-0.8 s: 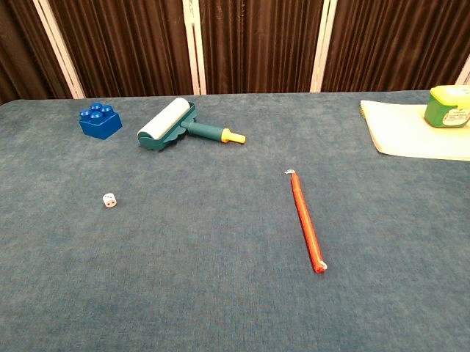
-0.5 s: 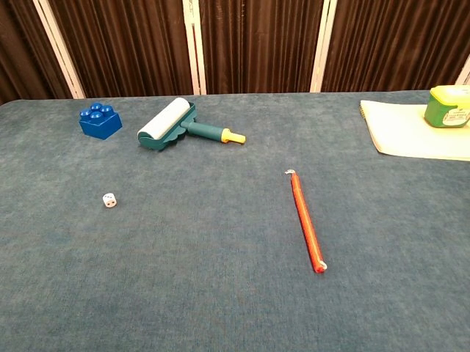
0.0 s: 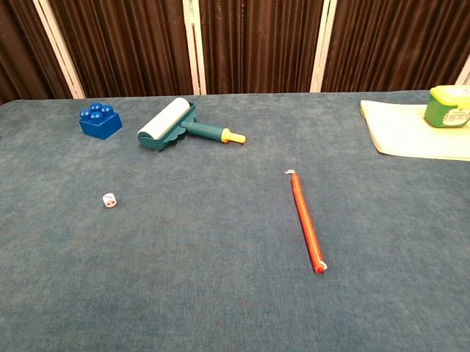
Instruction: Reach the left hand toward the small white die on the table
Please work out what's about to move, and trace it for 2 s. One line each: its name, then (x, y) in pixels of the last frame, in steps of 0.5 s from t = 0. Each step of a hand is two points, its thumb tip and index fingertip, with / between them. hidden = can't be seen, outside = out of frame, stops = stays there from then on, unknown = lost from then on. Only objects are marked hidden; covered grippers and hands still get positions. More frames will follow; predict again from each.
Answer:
left robot hand: outside (59, 208)/(93, 188) (71, 211)/(104, 195) (75, 215)/(108, 200) (56, 211)/(92, 196)

